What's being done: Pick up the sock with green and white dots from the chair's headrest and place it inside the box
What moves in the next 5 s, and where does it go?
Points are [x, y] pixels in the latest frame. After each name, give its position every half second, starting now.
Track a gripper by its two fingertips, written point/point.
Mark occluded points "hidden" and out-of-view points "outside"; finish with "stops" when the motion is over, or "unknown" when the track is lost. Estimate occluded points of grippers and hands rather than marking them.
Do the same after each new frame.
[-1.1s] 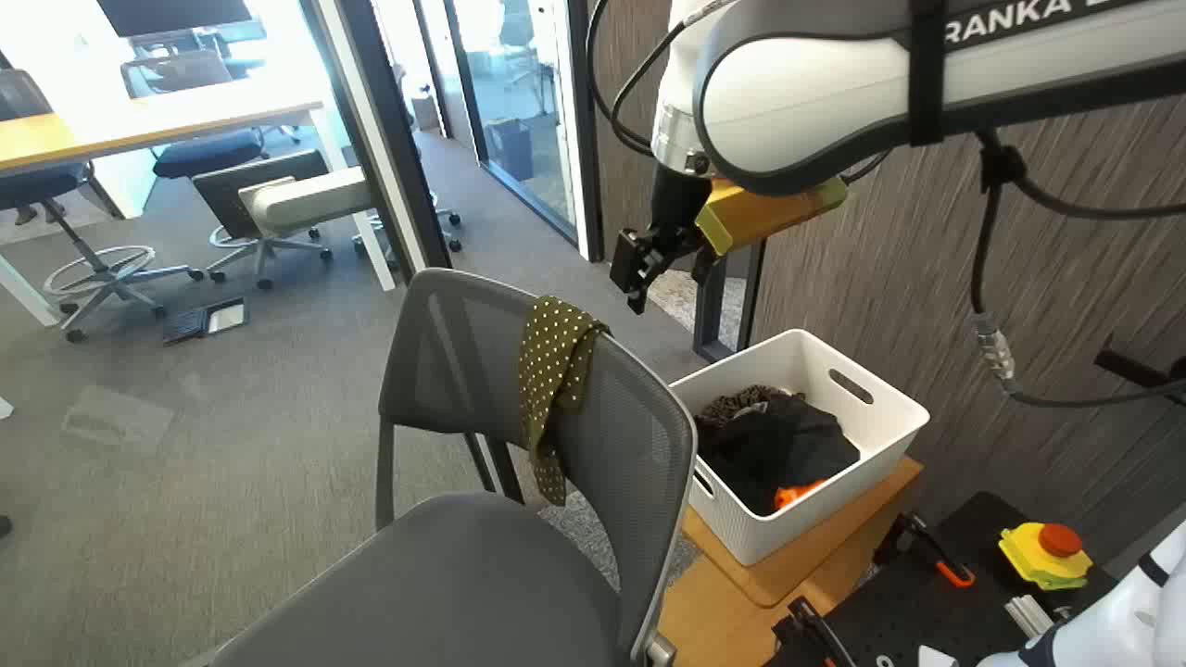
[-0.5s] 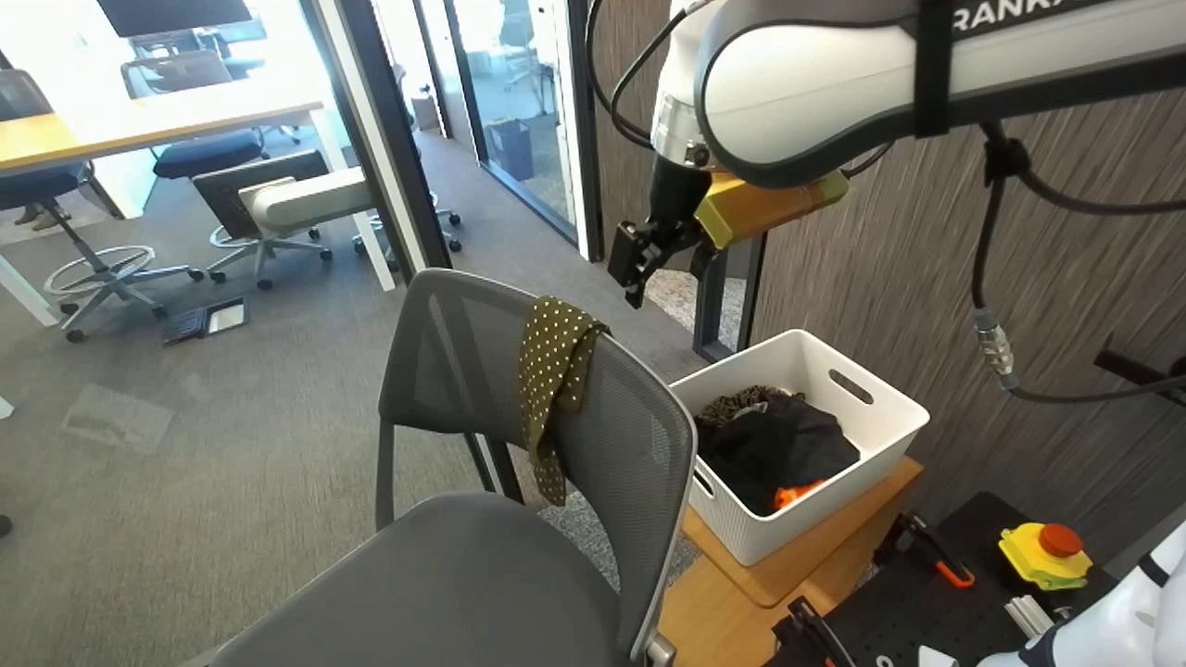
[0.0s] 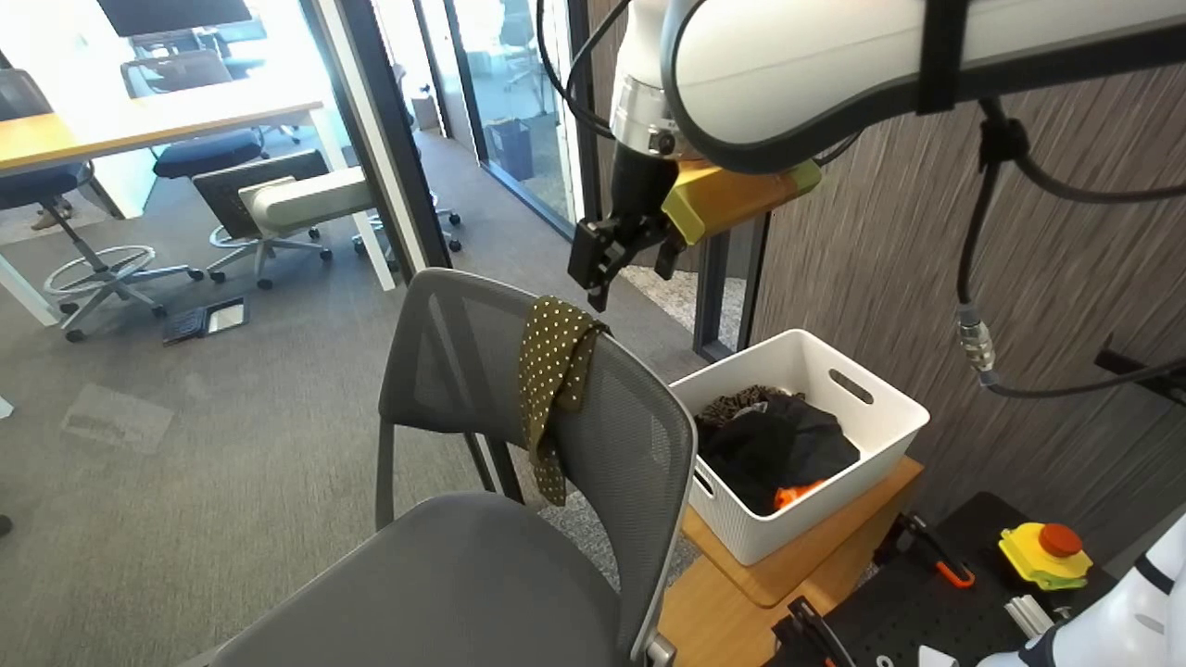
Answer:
green sock with white dots: [556, 378] [556, 378] [556, 379] [557, 381] [558, 382] [560, 384] [563, 383] [567, 374] [602, 312] [717, 247] [827, 256]
gripper: [662, 274]/[601, 305] [612, 298]/[546, 336] [590, 317]/[528, 353] [604, 302]/[550, 344] [613, 289]/[561, 337] [618, 278]/[566, 328] [595, 300]/[568, 325] [580, 306]/[574, 312] [636, 244]/[631, 247] [761, 134]/[755, 136] [826, 173]/[820, 173]

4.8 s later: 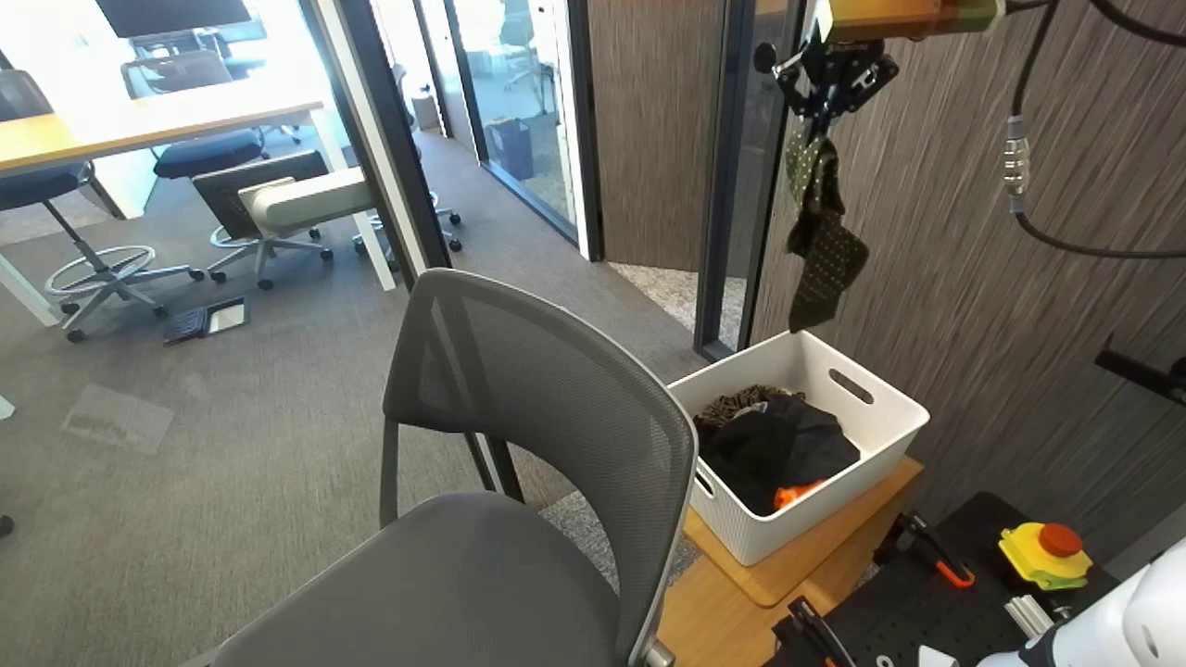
green sock with white dots: [821, 232] [835, 292] [843, 352] [836, 383] [836, 413] [844, 431] stops
gripper: [816, 141]/[810, 141] [835, 212]/[830, 212] [855, 267]/[849, 267] [860, 315]/[854, 315] [858, 345]/[852, 345] [869, 356]/[843, 353] [891, 335]/[833, 329] [926, 269]/[859, 258] [993, 245]/[918, 230] [974, 310]/[912, 310] [999, 333]/[931, 339]

